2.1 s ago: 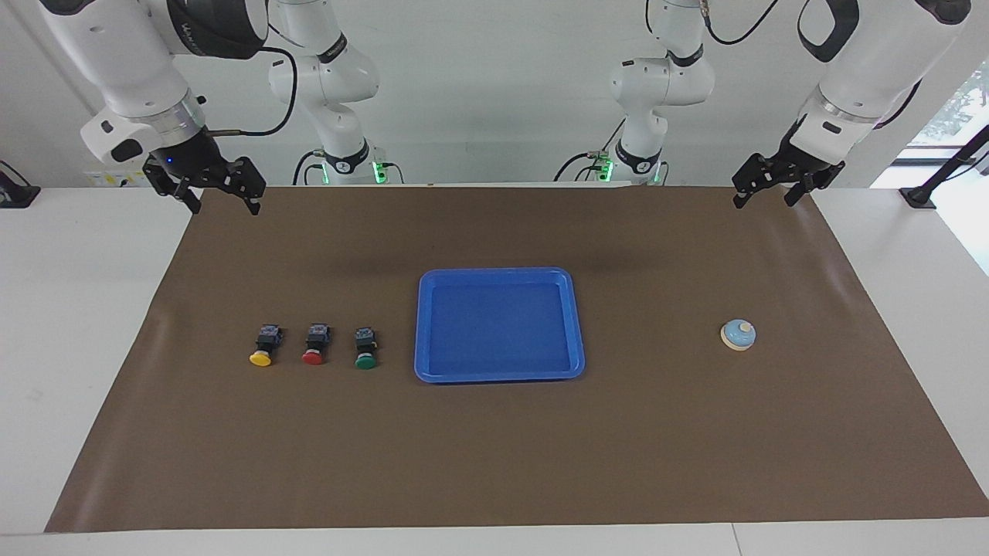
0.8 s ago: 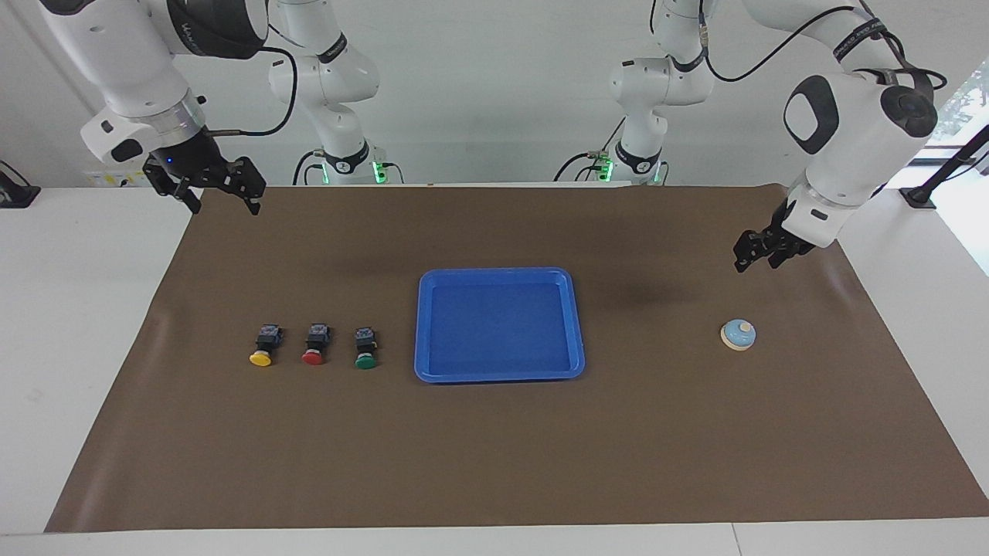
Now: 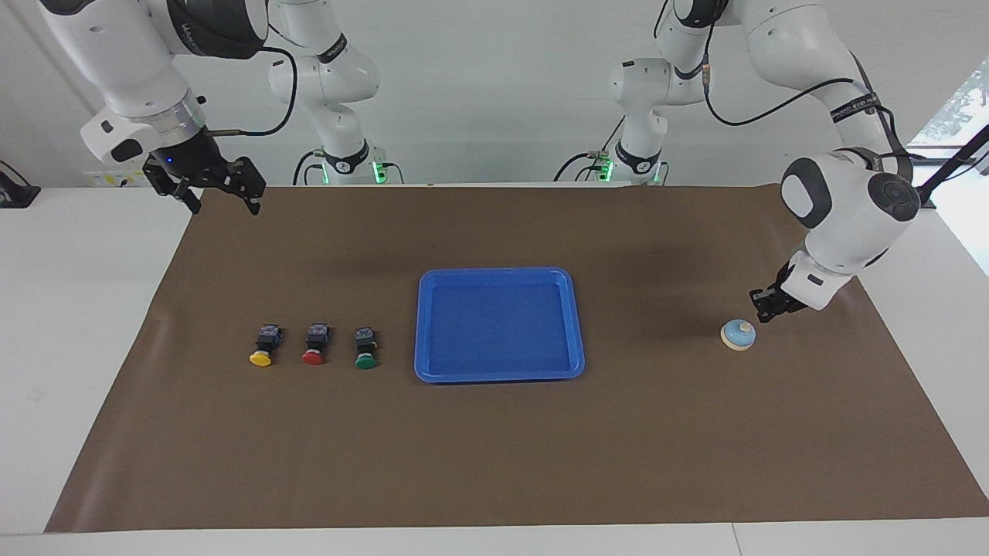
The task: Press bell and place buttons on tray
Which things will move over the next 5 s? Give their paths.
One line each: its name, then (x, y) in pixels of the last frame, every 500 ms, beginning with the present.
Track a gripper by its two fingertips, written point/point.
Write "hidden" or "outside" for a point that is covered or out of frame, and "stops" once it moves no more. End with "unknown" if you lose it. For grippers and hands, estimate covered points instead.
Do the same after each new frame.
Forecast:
robot's left gripper: (768, 317)/(769, 317) (757, 327)/(757, 327) (752, 330)/(753, 330) (754, 280)/(785, 279) (739, 207)/(788, 208) (736, 206)/(785, 206) (728, 209)/(777, 209) stops
robot's right gripper: (199, 208)/(253, 210) (199, 208)/(253, 210) (199, 208)/(253, 210) (199, 208)/(253, 210) (190, 204)/(243, 207) (186, 214)/(239, 214) (204, 281)/(255, 281) (222, 316)/(269, 316) (236, 323)/(281, 323) (243, 333)/(285, 331) (249, 341)/(290, 339)

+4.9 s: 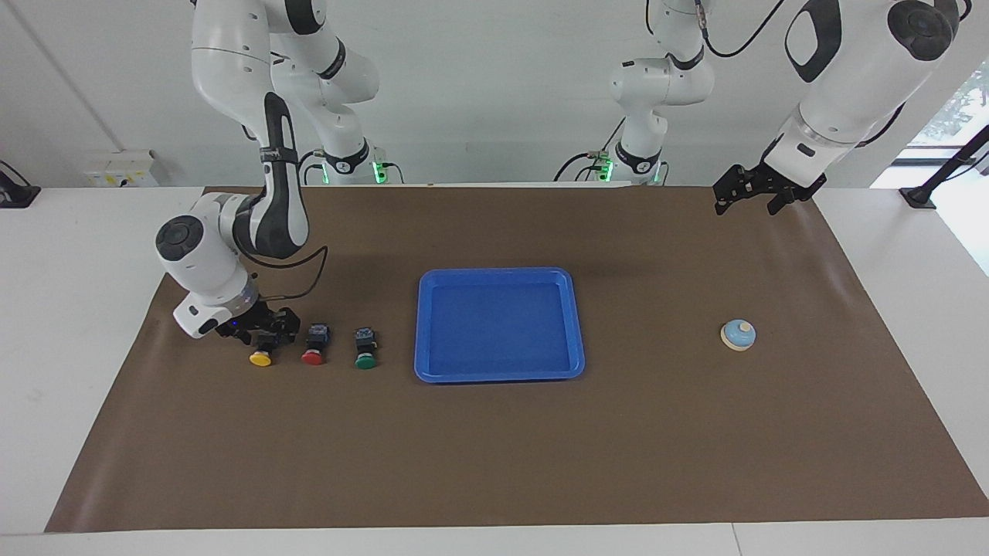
yellow push button: (264, 346) (266, 349) (356, 336) (426, 329) (445, 335) stops
red push button: (315, 344) (315, 344) (315, 344) (315, 344) (315, 344) (315, 344) (315, 344) (315, 344) (322, 342) (408, 326) (481, 328)
robot's right gripper: (249, 341)/(290, 339) (261, 344)/(279, 344) (347, 329)/(366, 331) (432, 318)/(451, 322) (431, 323)/(460, 329) (314, 333)/(359, 335) (284, 343)/(328, 343) (297, 345)/(333, 345) (312, 344)/(332, 343) (402, 328)/(422, 328) (471, 330)/(491, 331)

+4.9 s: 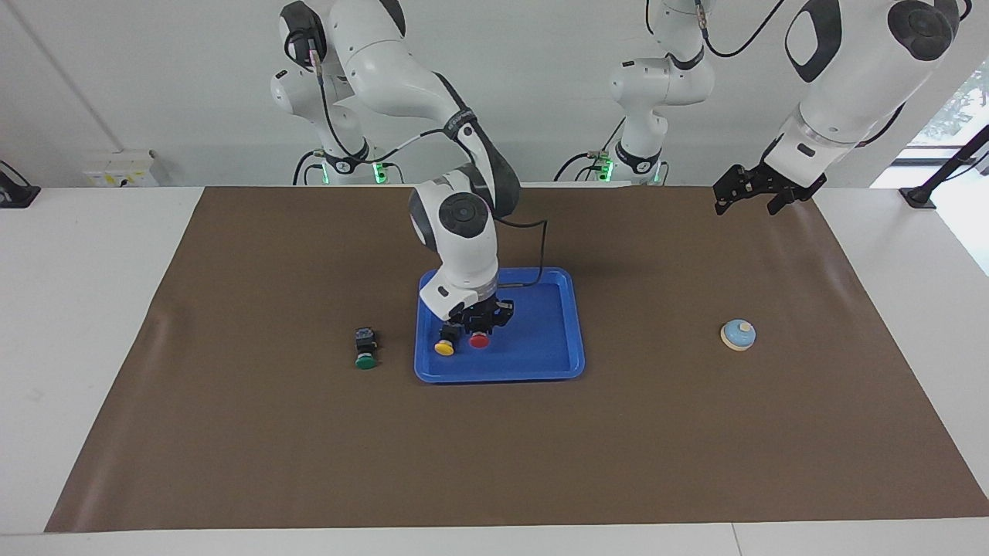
green push button: (365, 347) (365, 347) (365, 347) (365, 347) (366, 347) (369, 346) (403, 330) (476, 332) (514, 338) (524, 342) (524, 343)
robot's right gripper: (468, 331)/(488, 332) (464, 328)/(498, 330) (377, 335)/(423, 334) (337, 344)/(381, 338) (344, 346)/(386, 340) (360, 343)/(378, 340) (391, 322)/(411, 322) (473, 325)/(493, 327) (517, 331)/(535, 334) (514, 330)/(540, 334) (419, 323)/(469, 330)

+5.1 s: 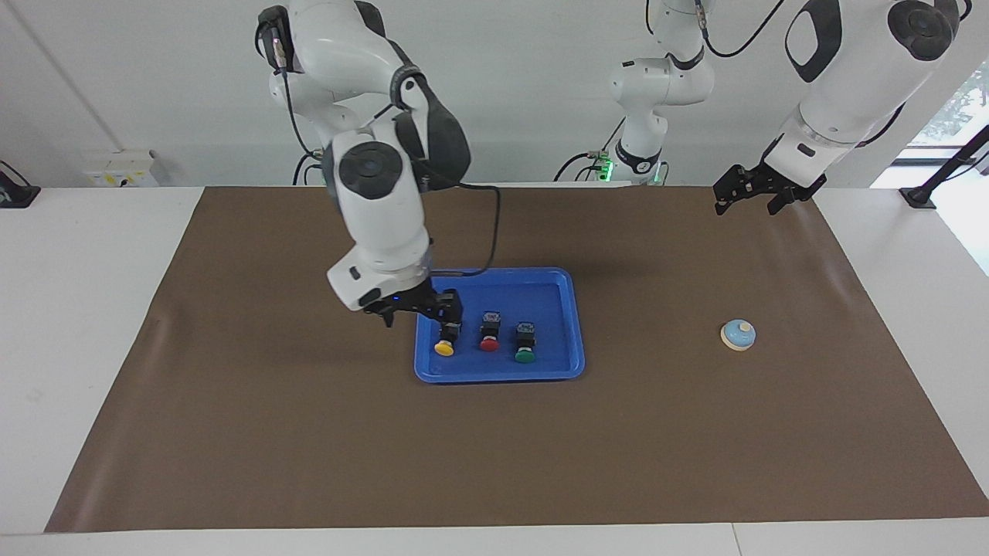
robot's left gripper: (724, 209)/(773, 208) (724, 209)/(773, 208) (724, 209)/(773, 208) (724, 209)/(773, 208) (724, 209)/(773, 208) (724, 209)/(773, 207) (750, 229)/(768, 228) (756, 263)/(757, 263) (757, 308)/(757, 308) (758, 322)/(758, 322) (755, 327)/(755, 327)
robot's right gripper: (393, 322)/(444, 329) (255, 292)/(308, 294) (220, 226)/(275, 229) (210, 228)/(265, 228) (206, 228)/(261, 228) stops

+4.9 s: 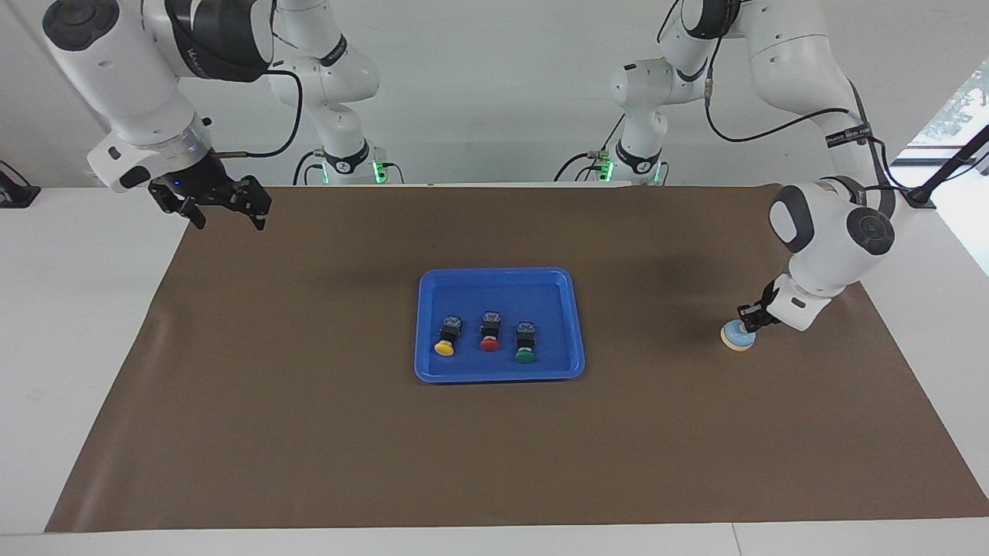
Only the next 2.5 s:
robot's left gripper: (754, 328)/(755, 328) (753, 302)/(767, 301) (738, 246)/(784, 243) (738, 237)/(783, 235) (740, 228)/(786, 224) (732, 227)/(778, 222)

